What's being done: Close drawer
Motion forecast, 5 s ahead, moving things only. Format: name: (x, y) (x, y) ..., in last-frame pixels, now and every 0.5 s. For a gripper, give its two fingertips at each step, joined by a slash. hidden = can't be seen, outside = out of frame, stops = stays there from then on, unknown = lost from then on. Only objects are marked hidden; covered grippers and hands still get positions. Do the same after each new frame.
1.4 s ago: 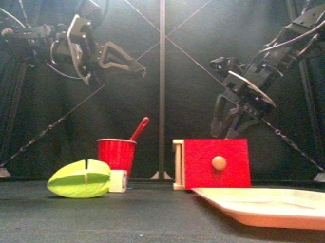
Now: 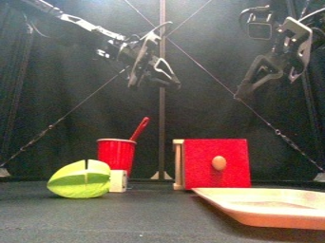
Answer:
robot's left gripper: (174, 87)/(179, 80) (189, 124)/(195, 119) (189, 138)/(195, 133) (187, 144)/(193, 139) (186, 144)/(192, 139) (183, 148)/(190, 144) stops
robot's right gripper: (241, 88)/(241, 93) (244, 108)/(243, 111) (237, 119)/(237, 121) (229, 128)/(229, 130) (228, 131)/(228, 133) (228, 132)/(228, 134) (227, 135)/(228, 136) (221, 137)/(223, 139) (217, 139)/(219, 140) (213, 139)/(216, 140) (213, 141)/(216, 141)

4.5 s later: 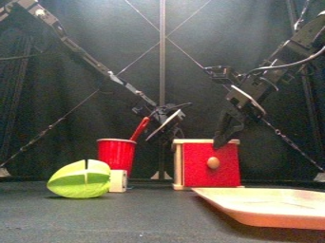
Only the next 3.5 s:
red drawer with wooden knob: (211, 164) (209, 165) (206, 165) stops
robot's left gripper: (183, 150)/(189, 145) (183, 150)/(189, 146) (182, 150)/(188, 146) (182, 150)/(189, 146) (184, 137)/(190, 133) (189, 107)/(195, 102) (187, 96)/(193, 91) (187, 85)/(192, 79)
robot's right gripper: (213, 139)/(216, 140) (213, 141)/(216, 141) (209, 143)/(212, 144) (205, 140)/(208, 141) (203, 124)/(206, 125) (205, 108)/(208, 110) (212, 105)/(214, 108) (214, 106)/(216, 109)

